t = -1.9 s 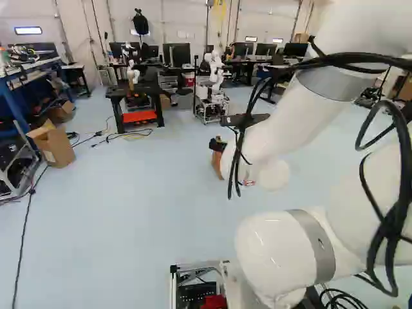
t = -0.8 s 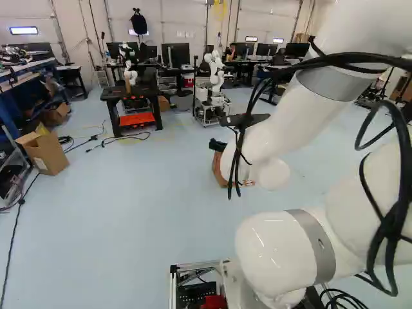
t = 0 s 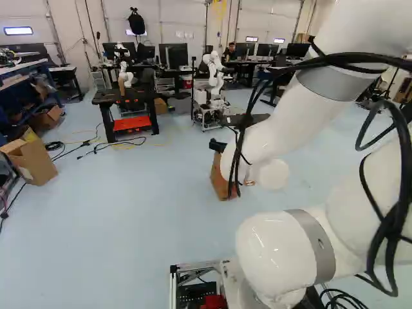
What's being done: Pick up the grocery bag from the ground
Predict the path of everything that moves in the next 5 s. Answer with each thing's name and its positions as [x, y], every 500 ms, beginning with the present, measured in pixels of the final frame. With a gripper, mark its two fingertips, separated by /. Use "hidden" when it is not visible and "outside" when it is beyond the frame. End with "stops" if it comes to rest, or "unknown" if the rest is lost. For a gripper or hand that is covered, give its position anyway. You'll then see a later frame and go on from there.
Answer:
brown paper grocery bag: [223, 178] [223, 187] [222, 197] [220, 209] [220, 214] stops
robot's right gripper: [212, 141]/[240, 140] [212, 141]/[240, 140] [212, 141]/[240, 140] [212, 141]/[240, 140] [213, 137]/[240, 136] [214, 133]/[240, 133] [214, 136]/[239, 136] [215, 140]/[238, 141] [215, 147]/[237, 149] [214, 154]/[236, 157] [214, 162]/[235, 166]

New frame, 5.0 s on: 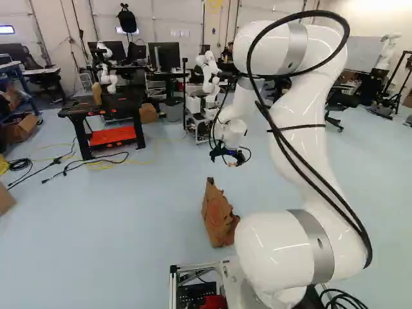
robot's right gripper: [214, 162]/[235, 166] [213, 167]/[234, 171] [213, 172]/[233, 175] [212, 176]/[233, 179] [212, 182]/[232, 180] [212, 187]/[231, 184] [211, 191]/[230, 188] [211, 194]/[229, 192] [211, 198]/[229, 195] [210, 201]/[228, 199] [210, 204]/[228, 201]

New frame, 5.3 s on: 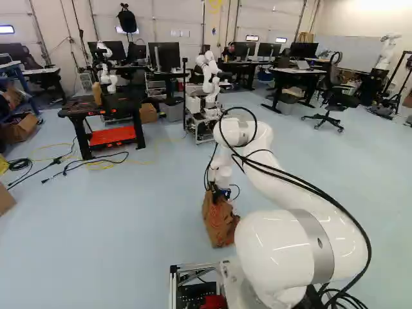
brown paper grocery bag: [220, 216] [220, 216] [220, 212] [220, 208] [221, 205] [221, 201] [222, 197] [222, 194] [223, 190] [223, 187] [223, 184]
robot's right gripper: [214, 204]/[224, 202] [219, 204]/[219, 203] [219, 200]/[219, 200] [219, 197]/[220, 197] [220, 194]/[220, 193] [220, 190]/[221, 190] [221, 186]/[221, 186] [221, 182]/[222, 182] [222, 178]/[222, 178] [222, 175]/[223, 175] [223, 172]/[223, 172]

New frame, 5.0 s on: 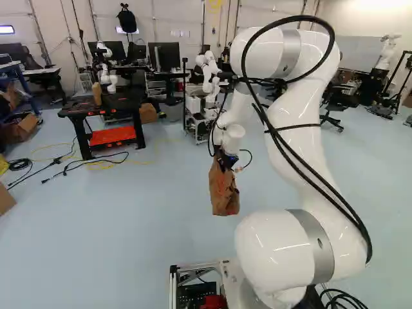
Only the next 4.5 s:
brown paper grocery bag: [223, 184] [224, 182] [224, 179] [224, 176] [225, 173] [225, 171] [225, 166] [225, 159] [225, 154] [223, 152]
robot's right gripper: [223, 172]/[223, 172] [223, 169]/[224, 169] [224, 166]/[224, 166] [224, 163]/[225, 163] [224, 161]/[225, 161] [225, 159]/[225, 159] [226, 156]/[226, 155] [226, 150]/[227, 150] [226, 144]/[227, 144] [225, 141]/[226, 141]

